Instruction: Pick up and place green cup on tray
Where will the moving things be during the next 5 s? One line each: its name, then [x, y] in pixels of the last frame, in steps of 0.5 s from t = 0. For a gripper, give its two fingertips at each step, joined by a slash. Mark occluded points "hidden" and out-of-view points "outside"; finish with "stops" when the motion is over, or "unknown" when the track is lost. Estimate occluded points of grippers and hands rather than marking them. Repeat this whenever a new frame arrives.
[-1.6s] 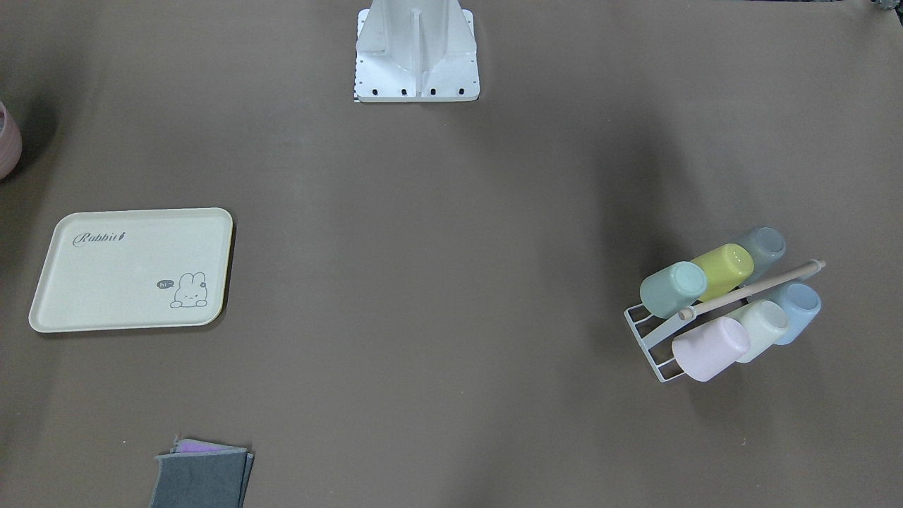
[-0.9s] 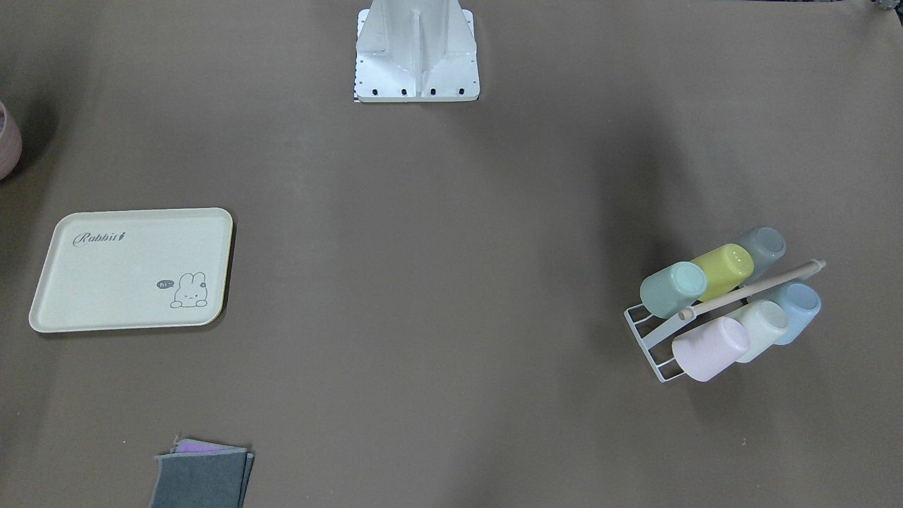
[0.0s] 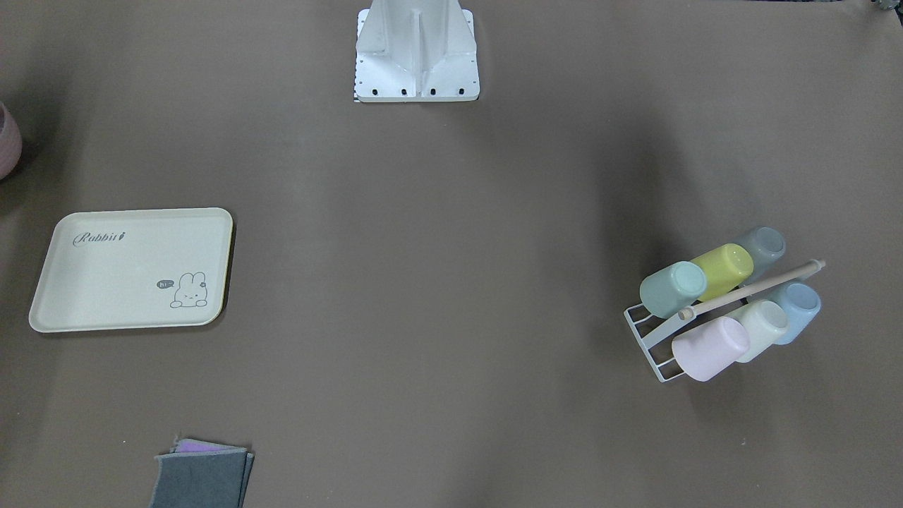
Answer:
robot's left gripper: outside outside outside outside [876, 185]/[809, 174] [786, 190]/[712, 168] [704, 212]/[657, 174] [639, 216]/[627, 182] [597, 214]/[611, 185] [616, 235]/[641, 206] [630, 256]/[659, 226]
robot's right gripper: outside [30, 226]/outside [49, 235]/outside [49, 248]/outside [48, 252]/[8, 252] [50, 256]/[17, 257] [49, 259]/[23, 259] [44, 259]/[28, 259] [39, 260]/[33, 260] [48, 255]/[43, 255] [39, 246]/[36, 246]

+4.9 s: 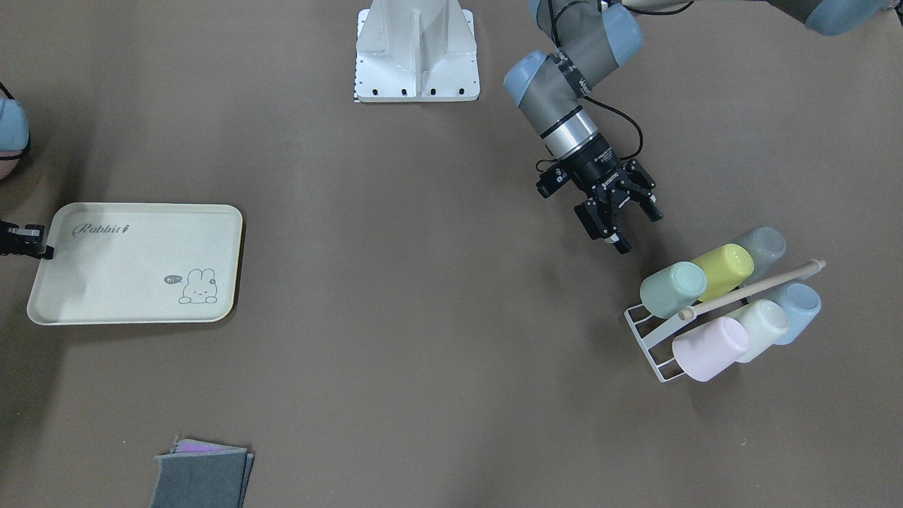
white rabbit tray: [137, 262] [170, 252] [204, 242] [251, 231] [374, 220] [404, 224] [434, 229] [446, 231] stops
mint green cup: [673, 288] [673, 288] [673, 288] [673, 288] [673, 288] [679, 287] [684, 287] [688, 281] [691, 273] [661, 270] [587, 273]
robot's left gripper: [629, 252]/[657, 222] [629, 266]/[663, 235] [630, 277]/[667, 247] [642, 296]/[677, 265] [651, 310]/[687, 279] [664, 315]/[699, 285] [676, 316]/[703, 292] [700, 308]/[732, 284] [722, 295]/[753, 278] [653, 292]/[674, 289] [585, 296]/[577, 289]
robot's right gripper: [43, 249]/[40, 249] [32, 231]/[29, 232] [41, 209]/[39, 210] [160, 224]/[157, 224] [283, 214]/[281, 215] [332, 208]/[330, 209] [357, 214]/[355, 214] [372, 212]/[368, 212] [377, 213]/[340, 217] [328, 231]/[282, 242] [242, 250]/[192, 266]

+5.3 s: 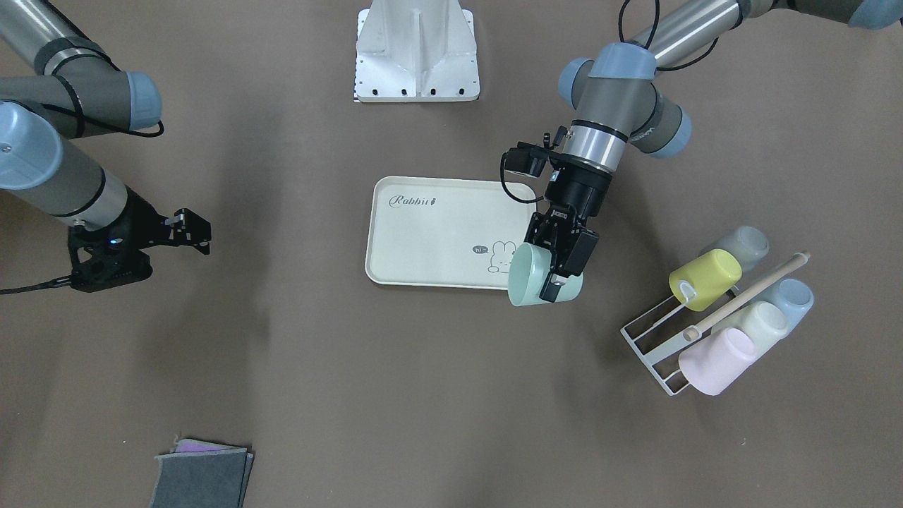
mint green cup: [545, 275] [474, 232] [454, 219] [442, 210] [433, 207] [434, 215] [426, 220] stops
robot's left gripper: [543, 300]/[524, 286] [473, 259]/[453, 235] [449, 232]/[434, 202] [435, 219]/[420, 189] [432, 230]/[416, 199] [433, 236]/[417, 206] [434, 238]/[416, 205] [440, 240]/[417, 198] [429, 228]/[405, 183] [452, 255]/[418, 209] [582, 357]/[525, 310]
robot's right gripper: [198, 246]/[142, 259] [118, 212]/[55, 219] [76, 190]/[12, 191] [64, 184]/[0, 184] [60, 177]/outside [53, 180]/outside [51, 179]/outside [48, 176]/outside [45, 174]/outside [43, 178]/outside [31, 179]/outside

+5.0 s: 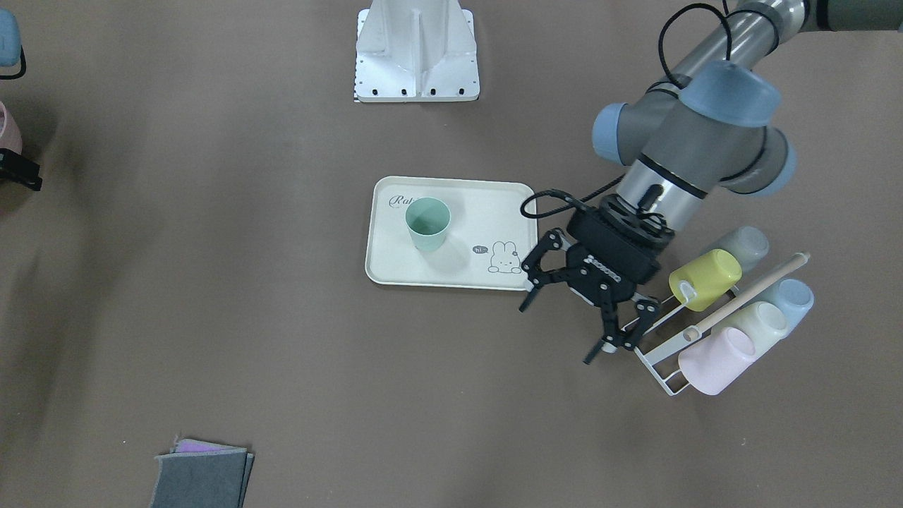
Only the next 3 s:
robot's left gripper: [582, 357]/[525, 310] [800, 386]/[720, 352] outside outside outside outside outside
robot's right gripper: [31, 179]/outside outside outside outside stops

